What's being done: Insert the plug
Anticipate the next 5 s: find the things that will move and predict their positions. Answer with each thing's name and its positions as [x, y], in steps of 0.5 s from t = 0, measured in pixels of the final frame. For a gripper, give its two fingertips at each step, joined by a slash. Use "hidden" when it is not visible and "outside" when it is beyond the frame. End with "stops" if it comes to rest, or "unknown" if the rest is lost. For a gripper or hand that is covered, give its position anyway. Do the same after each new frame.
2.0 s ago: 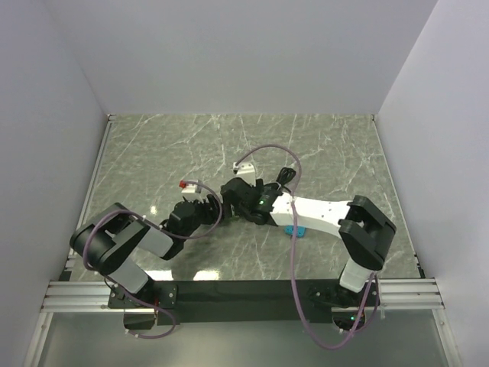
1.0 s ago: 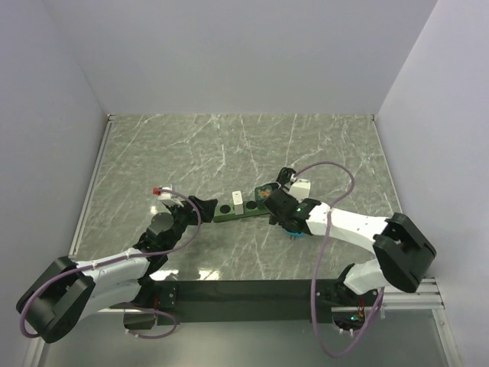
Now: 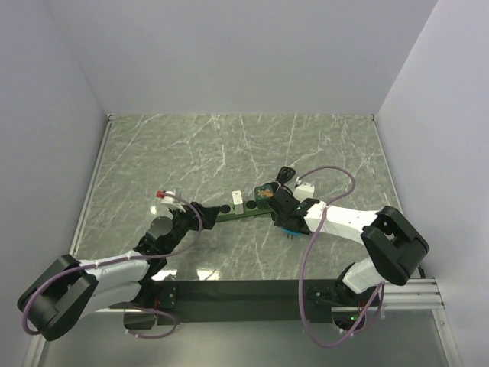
blue plug adapter: [291, 228] [285, 219] [271, 212] [266, 211] [268, 210] [268, 211] [266, 219] hidden [258, 236] stops
robot's left gripper: [201, 205]/[219, 207] [218, 212]/[235, 220] [245, 212]/[263, 221] [251, 211]/[270, 218] [265, 217]/[271, 219] [259, 216]/[268, 218] [241, 223]/[250, 224] [235, 227]/[245, 229] [227, 232]/[241, 233] [236, 236]/[249, 237] [244, 239]/[249, 240]
robot's right gripper: [284, 221]/[302, 226] [279, 214]/[298, 218] [261, 205]/[280, 209] [252, 207]/[270, 209] [255, 206]/[272, 208] [253, 206]/[270, 208] [254, 215]/[272, 216] [248, 227]/[267, 227] [245, 228]/[269, 228] [255, 218]/[275, 220] [275, 221]/[275, 221]

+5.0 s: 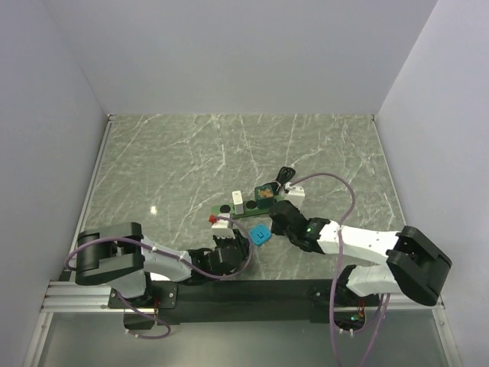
robot's left gripper: [244, 239]/[250, 239] [247, 242]/[247, 242] [245, 230]/[245, 230] [232, 228]/[242, 228] [222, 229]/[235, 229] [215, 228]/[228, 228] [212, 228]/[225, 228] [214, 228]/[226, 229] [232, 230]/[240, 235] [234, 239]/[243, 244] [240, 233]/[250, 239]
robot's right gripper: [275, 221]/[275, 221] [269, 225]/[269, 225] [267, 234]/[267, 234] [267, 228]/[274, 228] [245, 229]/[269, 230] [246, 229]/[270, 231] [247, 230]/[272, 233] [247, 227]/[266, 230] [250, 225]/[269, 227] [248, 216]/[268, 218] [245, 220]/[264, 221]

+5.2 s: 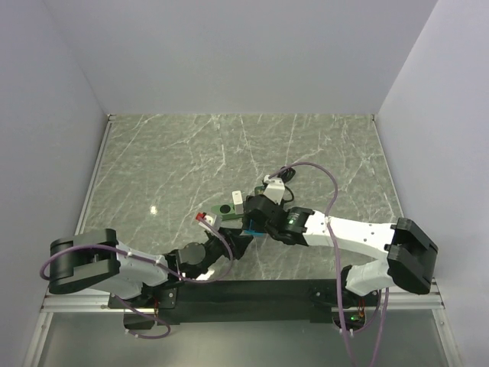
blue plug adapter: [254, 228] [252, 229] hidden [254, 226] [252, 233] [248, 235] [247, 238] [243, 232] [242, 205] [238, 192] [230, 192]
robot's left gripper: [242, 230]/[253, 235] [243, 229]/[252, 233] [244, 229]/[249, 231] [248, 229]/[248, 229] [243, 233]/[243, 234] [239, 237]/[239, 238] [238, 240]/[238, 241] [234, 232]/[238, 240] [212, 209]/[223, 218] [198, 209]/[212, 210] [203, 197]/[214, 201]
robot's right gripper: [244, 219]/[263, 220] [240, 222]/[259, 222] [240, 222]/[259, 222] [252, 210]/[274, 206] [256, 215]/[273, 202] [244, 239]/[250, 218] [245, 234]/[246, 229] [242, 229]/[243, 225] [237, 196]/[239, 192] [236, 182]/[239, 179] [222, 185]/[223, 181]

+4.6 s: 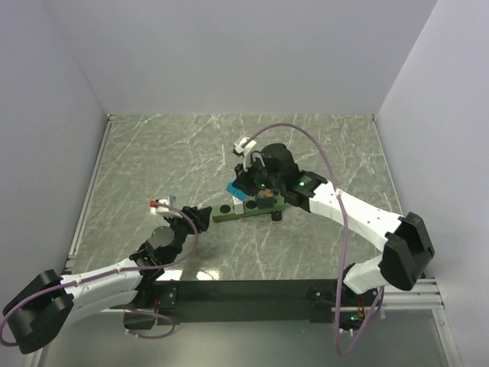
blue plug adapter: [237, 190] [227, 193] [231, 202] [232, 204] [233, 209] [231, 211] [230, 212] [229, 212] [227, 211] [227, 212] [228, 201]
robot's left gripper: [197, 207]/[210, 207] [205, 196]/[216, 202] [218, 204]/[227, 213] [222, 209]/[231, 218] [223, 210]/[231, 219] [226, 212]/[233, 221] [226, 211]/[233, 220] [232, 221]/[234, 223] [230, 217]/[232, 220] [229, 216]/[231, 219] [227, 213]/[231, 219]
robot's right gripper: [233, 184]/[236, 180] [221, 189]/[222, 185] [227, 198]/[226, 193] [227, 202]/[225, 197] [227, 207]/[225, 203] [225, 210]/[223, 206] [223, 209]/[222, 205] [226, 215]/[225, 211] [227, 222]/[222, 200] [226, 215]/[224, 205] [226, 212]/[226, 207]

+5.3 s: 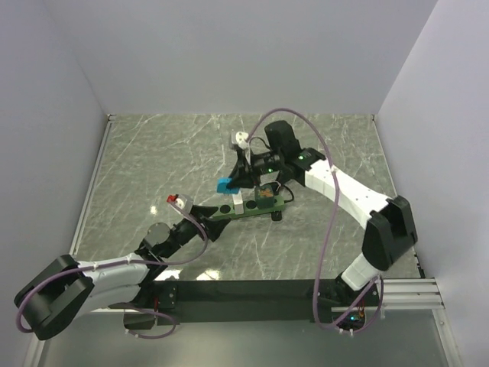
blue plug adapter: [228, 186] [225, 187] [222, 191] [223, 195] [223, 198] stops
robot's left gripper: [218, 208]/[230, 218] [194, 196]/[206, 199] [195, 207]/[210, 207] [196, 206]/[210, 206] [196, 206]/[211, 206] stops
robot's right gripper: [226, 187]/[226, 182] [223, 187]/[223, 183] [219, 192]/[219, 188] [221, 198]/[220, 195] [221, 199]/[221, 195] [222, 199]/[221, 196] stops

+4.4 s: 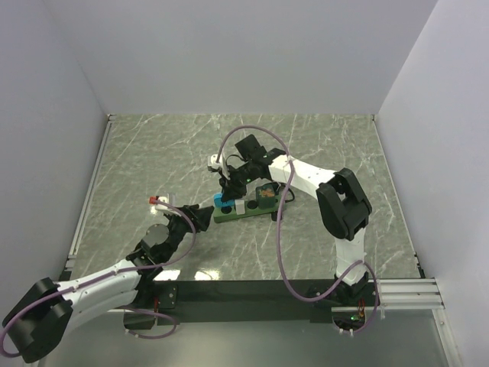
robot's left gripper: [198, 205]/[212, 206] [199, 206]/[214, 208] [200, 206]/[214, 208] [200, 207]/[214, 209] [200, 203]/[214, 203] [204, 201]/[217, 200] [206, 199]/[219, 198] [212, 208]/[225, 207] stops
robot's right gripper: [222, 200]/[222, 197] [223, 202]/[223, 198] [222, 204]/[222, 200] [222, 206]/[222, 201] [221, 206]/[222, 202] [221, 205]/[222, 201] [221, 202]/[223, 198] [219, 204]/[221, 200] [218, 204]/[219, 199] [219, 203]/[221, 199] [222, 208]/[232, 192]

